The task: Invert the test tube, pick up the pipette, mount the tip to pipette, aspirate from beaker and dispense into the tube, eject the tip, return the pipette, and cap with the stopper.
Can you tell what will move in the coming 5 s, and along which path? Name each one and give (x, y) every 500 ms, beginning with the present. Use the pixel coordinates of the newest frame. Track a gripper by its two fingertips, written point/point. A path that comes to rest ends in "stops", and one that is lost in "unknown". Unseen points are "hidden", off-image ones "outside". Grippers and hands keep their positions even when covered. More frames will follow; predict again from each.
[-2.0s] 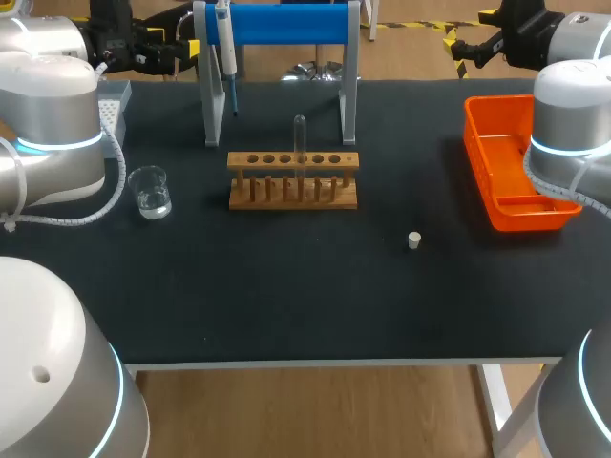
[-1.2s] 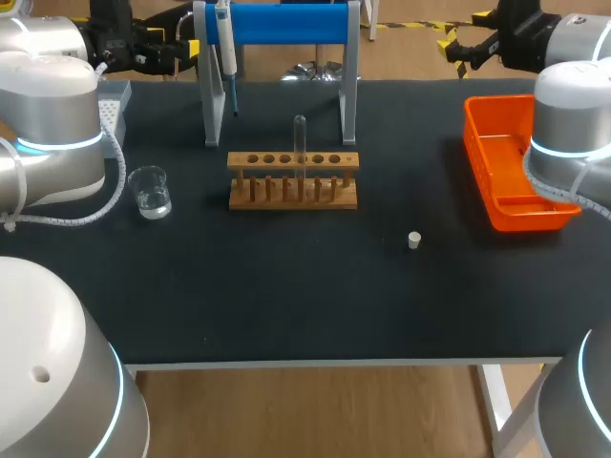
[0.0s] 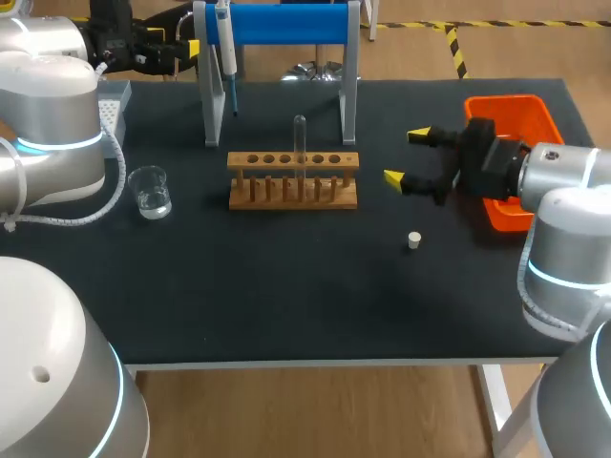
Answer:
robot's left gripper: (165, 34)/(196, 43) (167, 34)/(198, 44) (196, 77)/(224, 101) (215, 126)/(242, 156) (219, 132)/(246, 164) stops
robot's right gripper: (383, 173)/(404, 138) (383, 173)/(404, 138) (384, 173)/(404, 138) (384, 173)/(404, 138) (383, 173)/(404, 139) (381, 173)/(400, 138) (357, 165)/(366, 128) (336, 163)/(335, 128) (318, 156)/(312, 124) (304, 151)/(296, 120) (292, 150)/(284, 120)

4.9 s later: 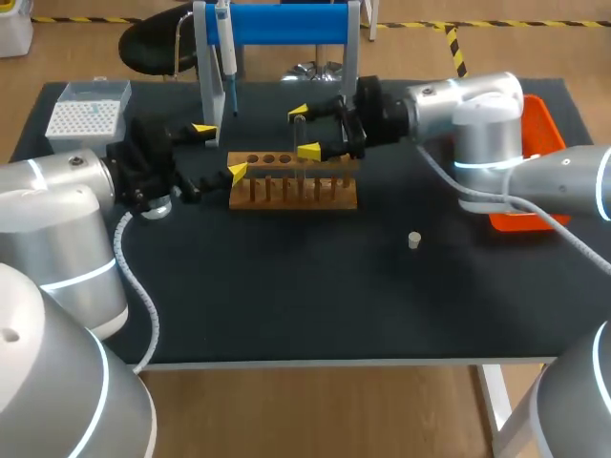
clear glass test tube: (300, 156) (300, 155) (300, 154) (300, 154) (301, 150) (302, 146) (301, 139) (301, 131) (308, 127) (321, 132) (322, 130)
robot's right gripper: (294, 151)/(285, 121) (288, 151)/(281, 120) (285, 144)/(282, 128) (285, 140)/(283, 133) (285, 136)/(284, 129) (286, 132)/(285, 125) (286, 124)/(284, 117) (285, 116)/(283, 109) (293, 110)/(292, 102) (306, 114)/(305, 106) (307, 113)/(306, 105)

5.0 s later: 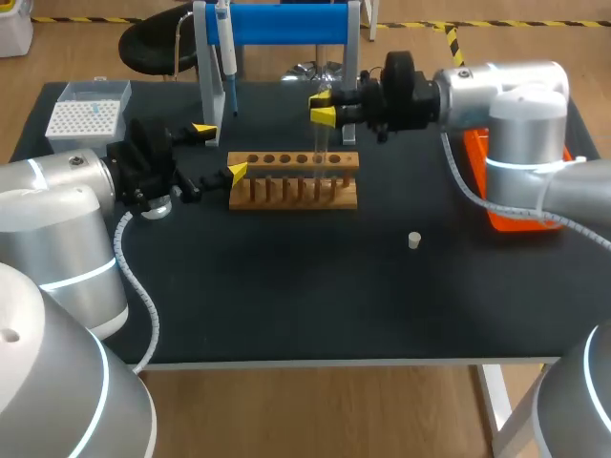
clear glass test tube: (322, 130) (332, 128) (334, 132) (335, 134) (336, 136) stops
robot's left gripper: (218, 132)/(245, 164) (218, 132)/(245, 164) (218, 132)/(245, 164) (218, 132)/(245, 164) (218, 132)/(245, 164) (218, 132)/(245, 164) (218, 132)/(245, 164) (218, 132)/(245, 164) (232, 118)/(256, 157) (240, 114)/(260, 165) (244, 116)/(255, 168)
robot's right gripper: (307, 113)/(306, 105) (317, 96)/(316, 94) (315, 97)/(315, 101) (313, 101)/(314, 109) (314, 103)/(315, 111) stops

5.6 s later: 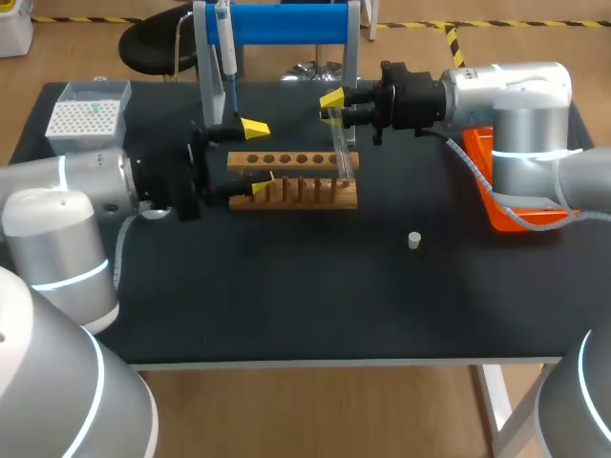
robot's left gripper: (269, 134)/(273, 176) (309, 138)/(306, 178) (344, 134)/(338, 174) (352, 137)/(348, 169) (356, 144)/(354, 165) (359, 146)/(357, 164) (357, 151)/(356, 160) stops
robot's right gripper: (317, 104)/(317, 114) (317, 104)/(317, 114) (317, 104)/(317, 114) (317, 104)/(317, 114) (317, 104)/(317, 114) (317, 104)/(317, 114) (317, 104)/(317, 113) (317, 97)/(317, 120) (321, 90)/(321, 127) (373, 111)/(375, 127) (386, 145)/(394, 135)

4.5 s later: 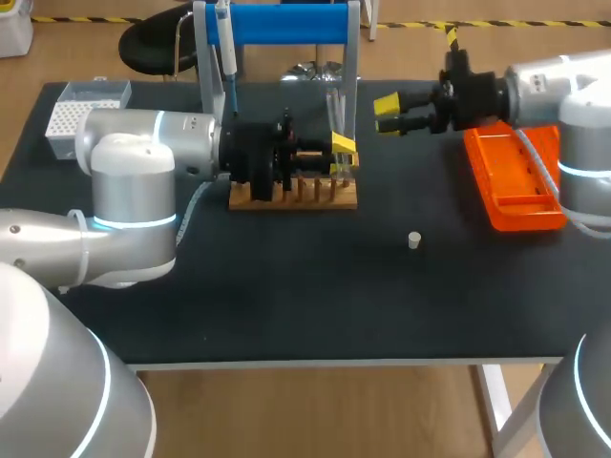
clear glass test tube: (339, 136) (339, 136) (339, 136) (322, 128) (314, 115) (305, 110) (306, 102) stops
robot's left gripper: (356, 152)/(355, 161) (356, 152)/(355, 161) (356, 152)/(355, 161) (334, 123)/(333, 135) (331, 111)/(331, 124) (317, 84)/(318, 94) (319, 68)/(320, 75) (320, 74)/(321, 82) stops
robot's right gripper: (373, 111)/(375, 127) (386, 145)/(394, 135) (382, 154)/(394, 136) (383, 154)/(395, 136) (383, 154)/(395, 136) (383, 154)/(395, 136) (383, 154)/(395, 136) (383, 154)/(395, 136) (383, 155)/(395, 134) (355, 167)/(372, 139) (333, 178)/(354, 149)

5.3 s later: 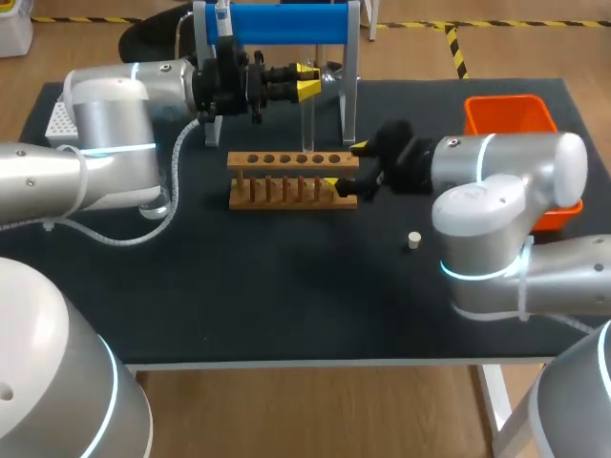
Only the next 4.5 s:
clear glass test tube: (307, 101) (307, 101) (307, 101) (307, 104) (306, 107) (305, 111) (304, 114) stops
robot's left gripper: (320, 74)/(320, 81) (320, 74)/(320, 81) (320, 74)/(320, 81) (320, 74)/(320, 81) (319, 74)/(320, 82) (316, 84)/(317, 91) (315, 87)/(316, 94) stops

